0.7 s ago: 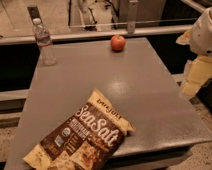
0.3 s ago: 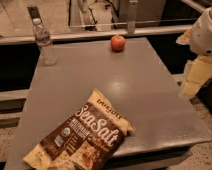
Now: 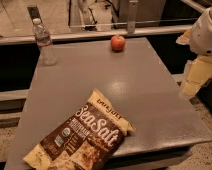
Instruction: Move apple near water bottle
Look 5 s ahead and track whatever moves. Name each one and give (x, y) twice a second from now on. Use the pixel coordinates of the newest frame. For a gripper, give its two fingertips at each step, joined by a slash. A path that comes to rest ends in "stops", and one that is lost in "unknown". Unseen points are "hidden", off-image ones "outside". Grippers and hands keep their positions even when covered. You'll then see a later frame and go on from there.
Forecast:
robot gripper: (184, 96)/(178, 41) (162, 83)/(162, 33) (142, 69)/(146, 25) (126, 55)/(133, 18) (120, 49)/(131, 16) (117, 48)/(131, 20) (114, 48)/(128, 24) (112, 49)/(125, 28) (110, 49)/(122, 32) (111, 47)/(115, 37) (112, 45)/(115, 35)

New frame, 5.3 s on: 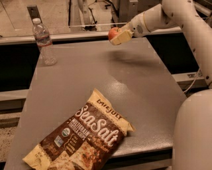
red apple: (116, 35) (111, 36) (101, 38) (89, 39) (78, 40) (70, 46) (68, 51) (69, 54) stops
robot gripper: (113, 42)/(115, 30) (108, 43)/(110, 31) (98, 45)/(99, 32) (87, 48)/(88, 34) (76, 48)/(77, 34) (68, 54)/(68, 40) (66, 59)/(66, 46) (67, 62)/(67, 49) (67, 62)/(67, 49) (68, 66)/(70, 46) (72, 65)/(76, 41)

